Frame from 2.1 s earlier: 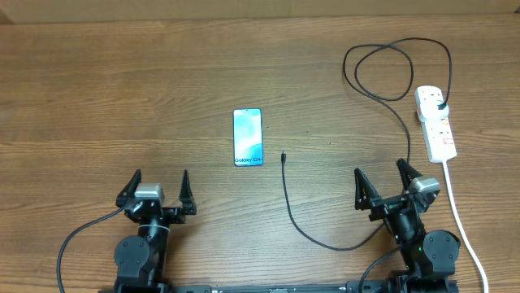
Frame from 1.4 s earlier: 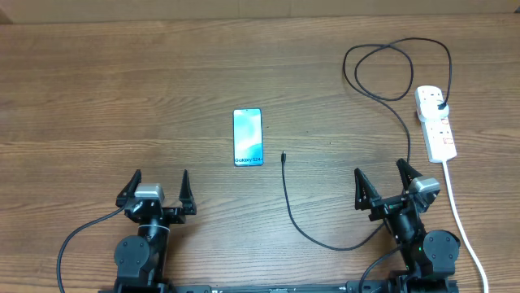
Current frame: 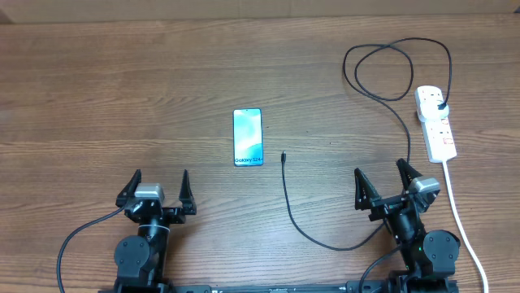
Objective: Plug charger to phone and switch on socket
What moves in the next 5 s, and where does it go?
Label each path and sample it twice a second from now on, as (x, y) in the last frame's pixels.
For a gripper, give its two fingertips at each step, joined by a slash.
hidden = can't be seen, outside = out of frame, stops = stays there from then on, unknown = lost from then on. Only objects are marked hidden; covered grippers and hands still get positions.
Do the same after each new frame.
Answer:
robot's left gripper: (140, 171)/(184, 171) (160, 161)/(200, 172) (133, 160)/(180, 183) (191, 94)/(232, 114) (226, 97)/(273, 99) (231, 102)/(273, 101) (234, 111)/(275, 109) (235, 112)/(276, 110) (235, 112)/(276, 110) (234, 113)/(276, 111) (241, 112)/(282, 108)

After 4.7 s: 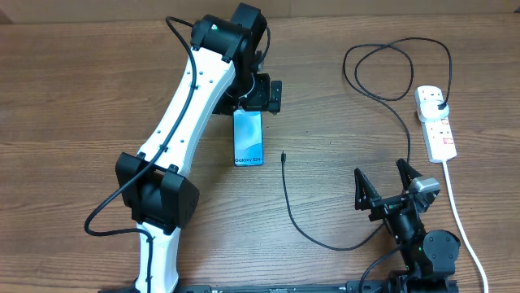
robot's left gripper: (234, 113)/(276, 111) (237, 123)/(277, 116) (233, 132)/(270, 125) (231, 133)/(267, 128) (231, 138)/(266, 136) (230, 132)/(265, 131) (229, 132)/(264, 131) (227, 132)/(262, 130) (227, 134)/(261, 132) (228, 133)/(261, 131) (230, 132)/(259, 131)

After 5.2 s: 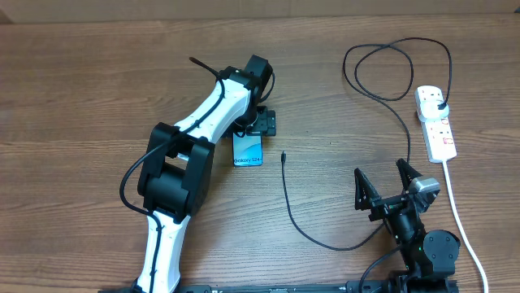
blue-screen Galaxy phone: (247, 138) (249, 139) (247, 142) (247, 142) (247, 142) (247, 142) (246, 143) (246, 147) (263, 149) (273, 120) (272, 116)
robot's left gripper: (228, 134)/(263, 132) (231, 139)/(261, 137) (232, 139)/(263, 137) (229, 133)/(265, 130) (225, 136)/(260, 133) (228, 139)/(261, 136) (229, 140)/(255, 137) (231, 144)/(258, 140) (253, 152)/(276, 140) (270, 126)/(278, 100) (270, 119)/(275, 92)
robot's right gripper: (359, 170)/(398, 161) (359, 169)/(398, 161) (359, 169)/(398, 161) (359, 170)/(398, 161) (359, 169)/(398, 161) (359, 170)/(398, 161) (359, 170)/(398, 161) (359, 170)/(398, 161) (359, 170)/(398, 161) (359, 169)/(398, 161) (348, 177)/(380, 160)

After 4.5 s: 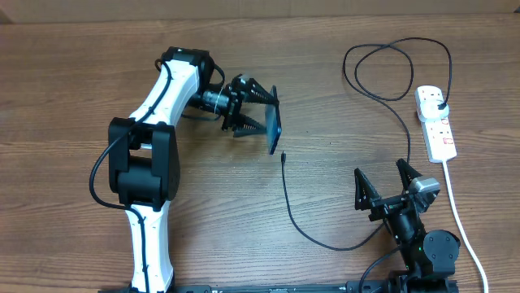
blue-screen Galaxy phone: (273, 120) (272, 116) (271, 112) stops
robot's left gripper: (269, 127)/(278, 102) (271, 119)/(276, 92) (268, 118)/(273, 90) stops
robot's right gripper: (359, 169)/(398, 161) (349, 176)/(383, 160) (350, 178)/(382, 161) (357, 155)/(393, 160) (334, 162)/(362, 164) (329, 167)/(354, 168) (315, 139)/(345, 136) (297, 132)/(330, 129) (272, 128)/(303, 123) (257, 120)/(286, 115) (260, 116)/(281, 113)

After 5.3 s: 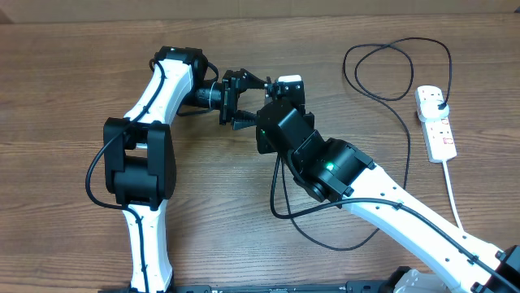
blue-screen Galaxy phone: (271, 108) (271, 108) (271, 108) (269, 108) (269, 105) (280, 101) (282, 106) (277, 107) (274, 108) stops
robot's left gripper: (267, 117)/(272, 88) (267, 117)/(272, 88) (267, 117)/(272, 88) (266, 116)/(270, 88) (265, 116)/(269, 85) (265, 119)/(270, 80) (266, 112)/(269, 86) (265, 111)/(269, 89) (265, 109)/(269, 89) stops
robot's right gripper: (263, 116)/(282, 113) (265, 117)/(279, 116) (269, 117)/(277, 116) (273, 117)/(276, 116) (276, 114)/(276, 114) (290, 105)/(290, 105) (283, 108)/(283, 108) (279, 110)/(279, 110) (277, 112)/(277, 112) (274, 111)/(274, 111) (270, 112)/(270, 112)

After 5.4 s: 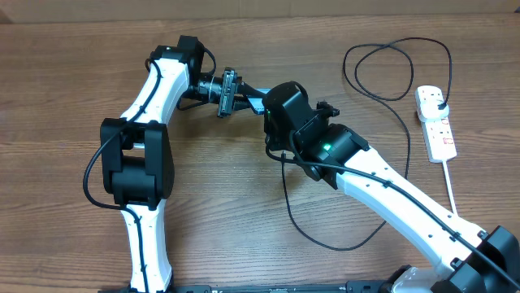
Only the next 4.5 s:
blue-screen Galaxy phone: (271, 107) (272, 108) (265, 100) (235, 84) (191, 65) (196, 67) (198, 68) (198, 68) (202, 63) (212, 44)
black charger cable plug: (284, 157) (284, 157) (284, 157) (284, 157) (284, 157) (284, 157) (284, 157) (284, 157) (282, 157) (265, 134)
robot's left gripper: (266, 102)/(267, 97) (266, 102)/(266, 101) (265, 94)/(265, 93) (240, 58)/(240, 58) (192, 60)/(192, 60) (199, 62)/(200, 62) (200, 63)/(200, 63) (200, 63)/(200, 63) (202, 62)/(202, 62) (219, 41)/(219, 40)
robot's right gripper: (270, 110)/(270, 110) (269, 88)/(270, 128) (333, 78)/(362, 109) (320, 125)/(349, 136) (292, 148)/(306, 150) (286, 155)/(297, 157) (282, 163)/(291, 164) (283, 164)/(288, 164) (285, 164)/(285, 164) (264, 142)/(264, 142)

